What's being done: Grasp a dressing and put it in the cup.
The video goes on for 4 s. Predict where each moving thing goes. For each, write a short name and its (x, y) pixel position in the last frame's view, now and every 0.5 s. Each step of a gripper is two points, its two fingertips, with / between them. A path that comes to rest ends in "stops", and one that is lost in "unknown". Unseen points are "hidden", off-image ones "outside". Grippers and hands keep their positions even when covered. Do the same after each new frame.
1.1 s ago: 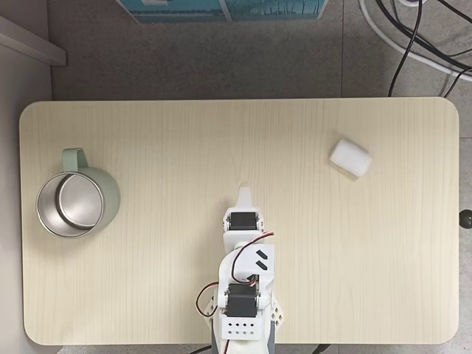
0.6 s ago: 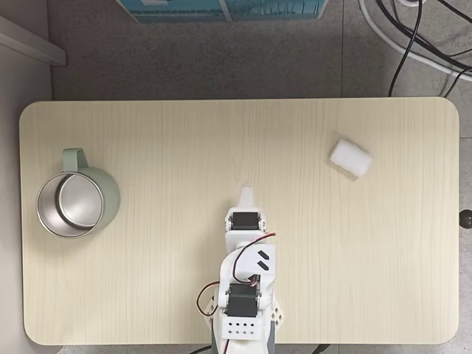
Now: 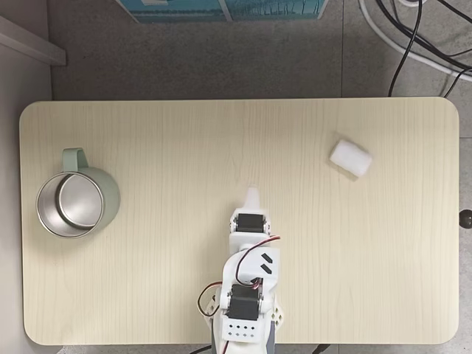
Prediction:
white dressing roll: (351, 158) (351, 158) (351, 158) (351, 158) (343, 165) (296, 189) (176, 207) (88, 212) (74, 204)
white robot gripper: (253, 184)/(252, 189) (322, 159)/(319, 167) (350, 143)/(338, 173) (351, 146)/(341, 171) (343, 157)/(335, 175) (299, 180)/(293, 198) (173, 198)/(180, 214) (78, 208)/(96, 220) (62, 204)/(83, 214)

